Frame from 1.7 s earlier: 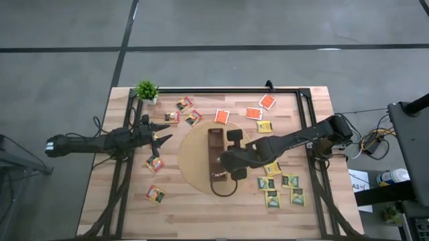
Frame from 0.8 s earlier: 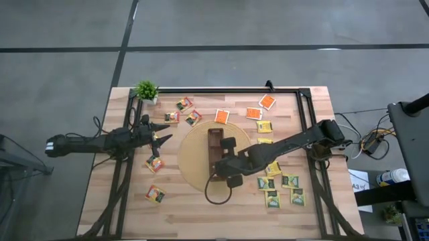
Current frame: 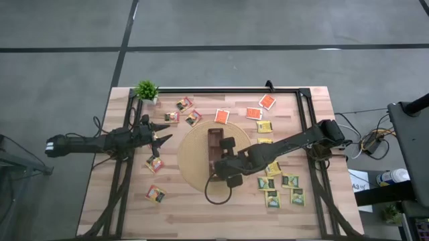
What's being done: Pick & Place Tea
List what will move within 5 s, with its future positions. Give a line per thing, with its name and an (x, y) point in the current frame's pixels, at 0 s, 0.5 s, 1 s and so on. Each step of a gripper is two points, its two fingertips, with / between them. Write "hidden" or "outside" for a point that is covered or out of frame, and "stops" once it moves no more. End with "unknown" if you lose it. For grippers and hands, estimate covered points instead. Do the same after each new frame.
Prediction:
robot's right gripper: (220, 161)/(220, 160) (221, 162)/(220, 157) (223, 161)/(222, 156) (224, 163)/(223, 158) (225, 169)/(225, 169) (227, 173)/(227, 173) (229, 174)/(228, 174) (230, 172)/(227, 166) (228, 163)/(226, 157) (221, 170)/(221, 165) (220, 173)/(220, 168)

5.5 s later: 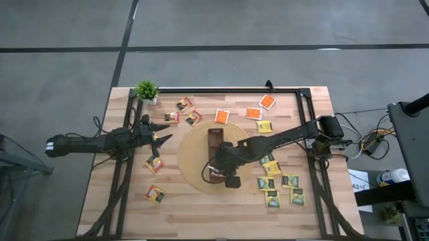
robot's right gripper: (219, 173)/(218, 169) (219, 172)/(218, 169) (220, 171)/(220, 171) (222, 171)/(222, 171) (223, 170)/(223, 170) (224, 174)/(224, 174) (225, 175)/(225, 173) (230, 167)/(228, 161) (236, 140)/(236, 136) (259, 111)/(262, 109) (262, 110)/(265, 109)

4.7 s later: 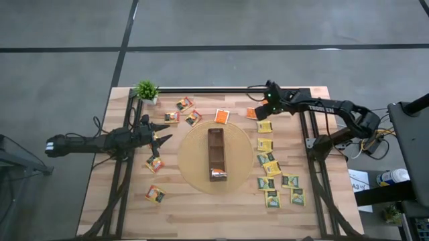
robot's right gripper: (264, 110)/(266, 108) (263, 112)/(265, 110) (261, 114)/(263, 112) (254, 117)/(256, 116) (257, 114)/(257, 114) (256, 113)/(256, 113) (255, 114)/(256, 113) (254, 114)/(258, 109) (253, 115)/(259, 111) (255, 115)/(258, 113) (254, 113)/(254, 113)

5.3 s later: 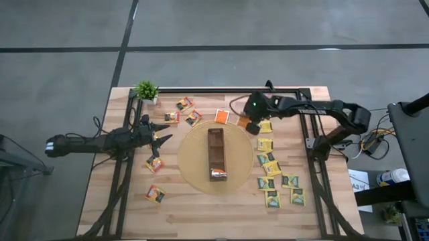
orange tea bag: (245, 122) (239, 133) (232, 143) (224, 156) (218, 168) stops
robot's right gripper: (247, 117)/(247, 117) (241, 128)/(241, 128) (236, 136)/(236, 136) (226, 150)/(226, 150) (221, 163)/(221, 163) (222, 168)/(222, 168) (222, 168)/(222, 168) (221, 168)/(221, 168) (221, 168)/(221, 168) (221, 169)/(221, 169) (221, 172)/(221, 166)

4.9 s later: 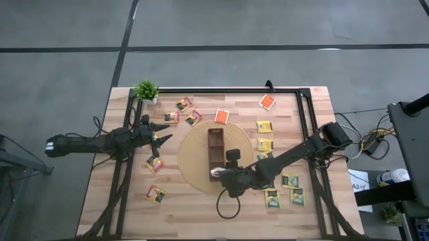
robot's right gripper: (221, 171)/(221, 167) (219, 171)/(219, 166) (221, 167)/(221, 162) (221, 169)/(221, 163) (220, 169)/(220, 164) (225, 165)/(225, 161) (226, 149)/(226, 145) (226, 131)/(226, 128) (228, 110)/(230, 107) (233, 106)/(236, 102) (232, 107)/(236, 101)

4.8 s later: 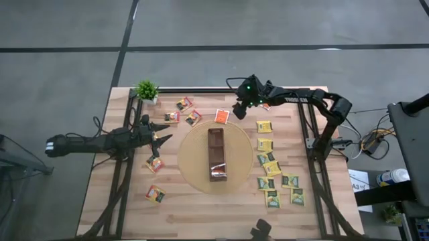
orange tea bag: (222, 116) (222, 116) (221, 117) (219, 120) (220, 118) (220, 117) (222, 114) (225, 113) (228, 117) (223, 130) (221, 148)
robot's right gripper: (232, 107)/(236, 101) (227, 111)/(231, 105) (226, 117)/(229, 110) (225, 118)/(228, 112) (228, 116)/(231, 109) (222, 121)/(224, 114) (224, 117)/(225, 113) (227, 114)/(227, 114) (231, 113)/(231, 113) (227, 129)/(227, 129) (224, 147)/(224, 147)

